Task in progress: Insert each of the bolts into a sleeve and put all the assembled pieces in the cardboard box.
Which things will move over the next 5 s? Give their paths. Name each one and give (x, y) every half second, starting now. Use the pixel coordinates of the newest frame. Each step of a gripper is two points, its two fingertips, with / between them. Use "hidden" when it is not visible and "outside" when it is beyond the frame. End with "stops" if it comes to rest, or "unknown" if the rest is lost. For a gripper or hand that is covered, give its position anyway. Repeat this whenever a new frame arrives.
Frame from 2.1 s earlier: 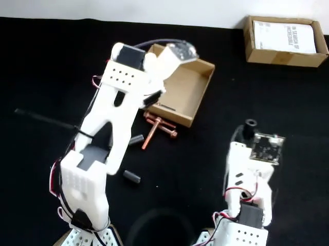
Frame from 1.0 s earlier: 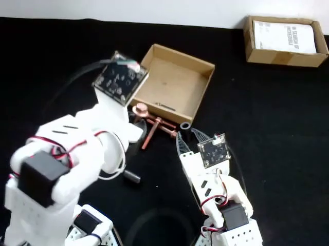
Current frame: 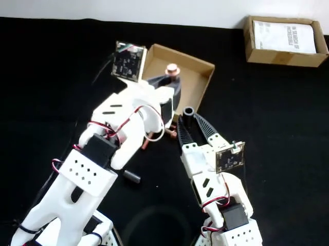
copper bolt: (172, 78) (193, 88) (194, 90) (193, 91) (195, 95) (191, 95) (190, 91) (192, 87) (194, 88) (194, 92) (192, 104)
left gripper: (169, 76)/(178, 79) (189, 82)/(200, 87) (190, 85)/(201, 90) (190, 86)/(201, 91) (191, 91)/(201, 96) (187, 91)/(196, 95) (186, 87)/(195, 91) (188, 82)/(197, 88) (190, 83)/(199, 88) (190, 87)/(200, 93) (186, 99)/(204, 107)

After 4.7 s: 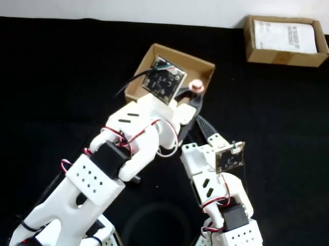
copper bolt: (194, 93) (190, 111) (188, 117) hidden hidden hidden hidden (178, 104) (180, 107) hidden hidden
black sleeve: hidden hidden (188, 118) hidden hidden hidden hidden hidden (181, 109) hidden hidden
shallow open cardboard box: (171, 85) (171, 85) (171, 85) (171, 85) (171, 85) (171, 85) (171, 85) (171, 86) (175, 87) stops
left gripper: (191, 89)/(200, 94) (182, 105)/(207, 116) (175, 118)/(190, 130) (146, 120)/(157, 128) (117, 123)/(123, 127) (92, 124)/(95, 124) (85, 122)/(89, 122) (85, 122)/(89, 122) (85, 122)/(89, 122) (69, 129)/(73, 129) (52, 137)/(56, 137)
right gripper: (180, 116)/(195, 114) (180, 116)/(195, 114) (180, 117)/(194, 115) (176, 100)/(189, 96) (171, 82)/(184, 78) (168, 72)/(179, 67) (170, 92)/(178, 85) (176, 107)/(183, 99) (178, 107)/(190, 99) (159, 124)/(169, 112) (139, 141)/(145, 127)

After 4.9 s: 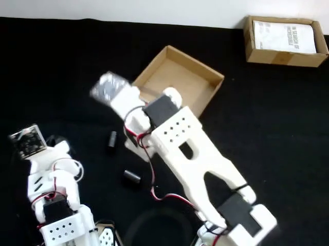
black sleeve: hidden (135, 140) (135, 140) hidden hidden hidden hidden hidden (235, 139) (253, 138) (260, 134)
left gripper: (53, 137)/(57, 136) (46, 139)/(50, 138) (45, 140)/(48, 139) (45, 140)/(48, 139) (45, 140)/(48, 139) (45, 140)/(49, 139) (48, 141)/(51, 140) (58, 143)/(62, 143) (82, 146)/(86, 146) (102, 143)/(105, 144) (105, 134)/(109, 135)
right gripper: (139, 140)/(147, 126) (138, 144)/(139, 129) (135, 146)/(133, 132) (135, 146)/(133, 134) (135, 142)/(132, 132) (131, 128)/(131, 118) (136, 114)/(139, 104) (171, 100)/(181, 93) (211, 128)/(226, 126) (245, 135)/(261, 138) (253, 130)/(267, 136)

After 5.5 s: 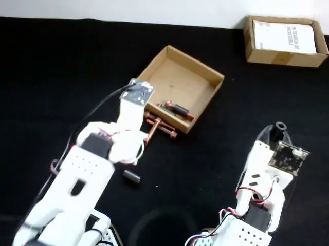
copper bolt: (151, 133) (151, 133) (151, 133) (151, 133) (151, 133) (153, 115) (158, 94) (161, 94) (164, 94) (173, 91) (190, 85)
black sleeve: (278, 132) (288, 134) (290, 135) (290, 135) (296, 139) (277, 130) (246, 120) (225, 118) (205, 116) (193, 115) hidden
left gripper: (128, 142)/(139, 146) (146, 128)/(159, 132) (149, 125)/(160, 129) (148, 126)/(158, 130) (150, 128)/(155, 130) (152, 112)/(157, 115) (154, 95)/(160, 98) (157, 95)/(164, 98) (160, 96)/(167, 98) (169, 93)/(177, 96) (186, 85)/(194, 88)
right gripper: (271, 126)/(286, 132) (282, 128)/(296, 135) (284, 129)/(298, 136) (284, 129)/(298, 136) (290, 132)/(304, 140) (270, 125)/(284, 130) (239, 117)/(253, 119) (218, 116)/(233, 117) (197, 115)/(213, 114) (185, 115)/(200, 112) (185, 115)/(200, 112)

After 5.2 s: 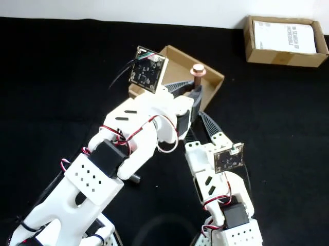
copper bolt: (197, 82) (195, 89) (195, 96) (203, 109) (203, 114) hidden hidden (181, 102) (181, 101) hidden hidden
left gripper: (193, 83)/(201, 86) (192, 90)/(199, 93) (191, 96)/(198, 99) (179, 110)/(196, 118) (147, 113)/(158, 118) (118, 118)/(122, 119) (100, 128)/(103, 128) (96, 126)/(100, 127) (96, 126)/(100, 127) (96, 126)/(100, 127) (61, 132)/(65, 132)
right gripper: (185, 115)/(200, 112) (185, 115)/(200, 112) (185, 115)/(200, 112) (194, 113)/(210, 111) (195, 114)/(211, 111) (189, 102)/(203, 98) (183, 80)/(194, 75) (180, 107)/(188, 101) (180, 107)/(189, 100) (185, 109)/(199, 99) (148, 106)/(162, 98)

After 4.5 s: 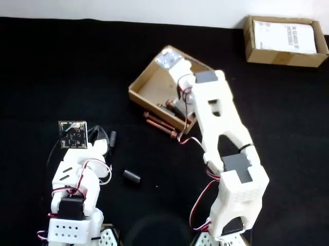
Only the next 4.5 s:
black sleeve: (112, 139) (112, 139) hidden hidden hidden hidden hidden hidden hidden (269, 143)
left gripper: (96, 126)/(100, 127) (61, 132)/(65, 132) outside outside outside outside outside outside outside (60, 157)/(64, 157)
right gripper: (185, 109)/(199, 99) (148, 106)/(162, 98) (123, 120)/(138, 114) (106, 145)/(122, 140) (107, 142)/(119, 140) (111, 135)/(121, 135) (119, 122)/(129, 122) (164, 125)/(176, 127) (218, 133)/(232, 137) (261, 139)/(277, 145)

